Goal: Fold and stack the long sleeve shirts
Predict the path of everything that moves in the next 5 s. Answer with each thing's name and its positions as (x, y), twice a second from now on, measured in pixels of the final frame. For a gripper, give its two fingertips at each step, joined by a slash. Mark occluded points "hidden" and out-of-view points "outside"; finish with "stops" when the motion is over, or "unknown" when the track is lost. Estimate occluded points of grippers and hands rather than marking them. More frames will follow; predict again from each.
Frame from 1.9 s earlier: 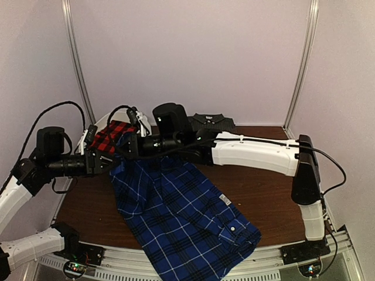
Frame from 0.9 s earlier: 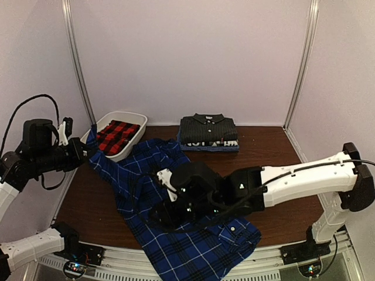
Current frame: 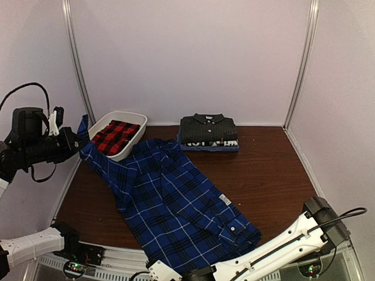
blue plaid shirt: (174, 204) (174, 204) (176, 200) (179, 195) (186, 196) (188, 198) (190, 200) (192, 203) stops
robot's left gripper: (86, 141)/(86, 141) (87, 137)/(88, 136) (113, 97)/(114, 97) (152, 82)/(153, 81) (174, 86)/(175, 85) (175, 87)/(176, 87) (190, 126)/(190, 126) (192, 151)/(193, 151) (197, 153)/(197, 153) (187, 152)/(192, 152) (153, 161)/(157, 160)
robot's right gripper: outside outside (196, 255)/(196, 255) (223, 249)/(223, 249) (226, 256)/(226, 256) (227, 255)/(236, 251) (223, 172)/(241, 173) (204, 143)/(221, 148) (194, 138)/(204, 142) (199, 133)/(199, 133) (199, 142)/(199, 142)

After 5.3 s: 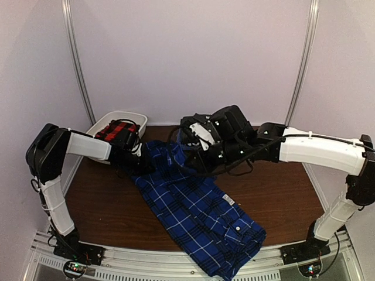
robot's left gripper: (152, 171)/(155, 170) (152, 167)/(154, 165) (152, 165)/(155, 163) (149, 163)/(152, 162) (147, 148)/(151, 147) (165, 172)/(169, 171) (164, 171)/(167, 170) (168, 161)/(171, 161) (166, 161)/(171, 161) (197, 224)/(202, 224) (210, 261)/(215, 262)
robot's right gripper: (186, 164)/(186, 164) (195, 213)/(195, 213) (194, 227)/(194, 227) (195, 229)/(203, 222) (196, 184)/(202, 183) (190, 172)/(197, 171) (206, 164)/(215, 164) (239, 146)/(246, 149) (231, 156)/(238, 159) (218, 185)/(225, 186) (225, 179)/(232, 180)

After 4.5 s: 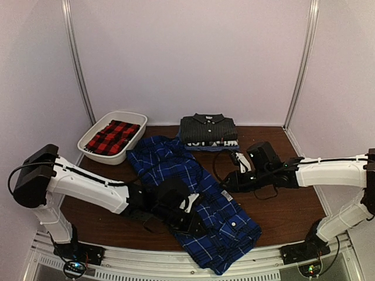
blue plaid shirt: (193, 204) (193, 204) (193, 204) (193, 204) (193, 204) (193, 204) (195, 204) (199, 202) (203, 201) stops
stack of folded shirts with dark striped top: (209, 133) (209, 133) (209, 133) (209, 133) (209, 133) (213, 134) (234, 137) (253, 139) stops
robot's left gripper: (203, 232)/(208, 232) (210, 261)/(215, 262) (196, 222)/(203, 221) (146, 176)/(152, 174) (143, 156)/(148, 154) (149, 148)/(155, 147) (153, 157)/(159, 156) (179, 149)/(184, 148) (182, 136)/(189, 134) (168, 150)/(172, 150) (169, 148)/(172, 147)
robot's right gripper: (219, 186)/(226, 187) (227, 175)/(233, 176) (235, 145)/(242, 148) (239, 140)/(244, 143) (234, 140)/(238, 143) (236, 143)/(236, 143) (258, 147)/(258, 147) (277, 154)/(279, 156) (284, 141)/(293, 150) (244, 135)/(251, 138) (202, 156)/(207, 157)

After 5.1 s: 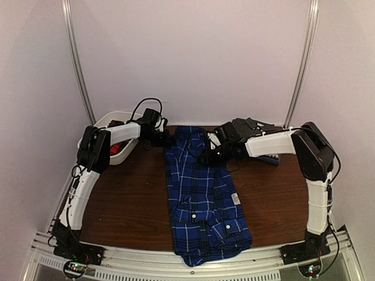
blue plaid shirt: (202, 198) (193, 187) (193, 187) (193, 187) (193, 187) (193, 187) (191, 188) (190, 190) (186, 176) (186, 163) (186, 160)
robot's left gripper: (170, 144)/(173, 144) (167, 137)/(171, 136) (160, 127)/(166, 124) (157, 196)/(163, 195) (158, 216)/(167, 214) (166, 223)/(172, 221) (166, 229)/(166, 229) (161, 229)/(161, 229) (161, 217)/(161, 217) (160, 166)/(160, 166) (157, 166)/(162, 160)
robot's right gripper: (198, 161)/(203, 161) (189, 159)/(193, 160) (191, 148)/(199, 149) (216, 180)/(225, 181) (231, 206)/(241, 206) (226, 214)/(237, 215) (223, 216)/(228, 217) (223, 219)/(223, 219) (217, 202)/(217, 202) (209, 162)/(209, 162) (207, 157)/(212, 162)

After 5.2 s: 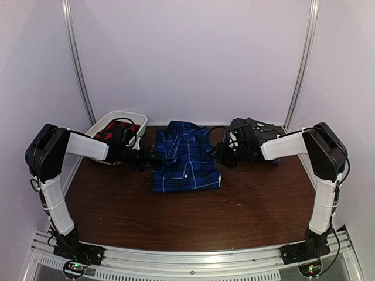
robot's left gripper: (155, 165)/(162, 159) (153, 159)/(161, 152) (155, 164)/(163, 157) (157, 160)/(164, 153) (154, 159)/(163, 151) (148, 149)/(158, 145) (174, 160)/(177, 159) (175, 157)/(178, 156) (166, 146)/(174, 144) (162, 183)/(168, 181) (156, 181)/(163, 180)
robot's right gripper: (208, 154)/(217, 161) (193, 151)/(204, 154) (177, 179)/(188, 175) (174, 175)/(182, 173) (181, 154)/(185, 155) (184, 143)/(193, 146) (189, 153)/(196, 153) (194, 158)/(203, 157) (195, 153)/(207, 151) (207, 182)/(216, 180) (215, 185)/(226, 185)

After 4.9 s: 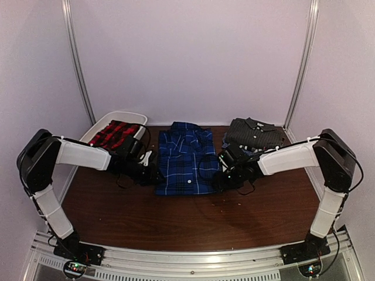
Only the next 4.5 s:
blue plaid shirt: (187, 162) (187, 162) (187, 162) (187, 162) (189, 163) (187, 176) (185, 181) (187, 173) (189, 170) (189, 170)
robot's left gripper: (159, 183)/(165, 181) (147, 198)/(154, 196) (151, 194)/(158, 192) (153, 196)/(159, 194) (157, 195)/(157, 195) (148, 207)/(149, 207) (141, 200)/(141, 199) (159, 154)/(159, 154) (154, 147)/(160, 144) (164, 141)/(166, 140)
robot's right gripper: (213, 186)/(224, 185) (219, 183)/(227, 184) (219, 188)/(227, 188) (217, 189)/(224, 190) (220, 190)/(220, 190) (222, 202)/(222, 202) (221, 192)/(221, 192) (211, 153)/(211, 153) (210, 145)/(219, 148) (197, 149)/(207, 149)

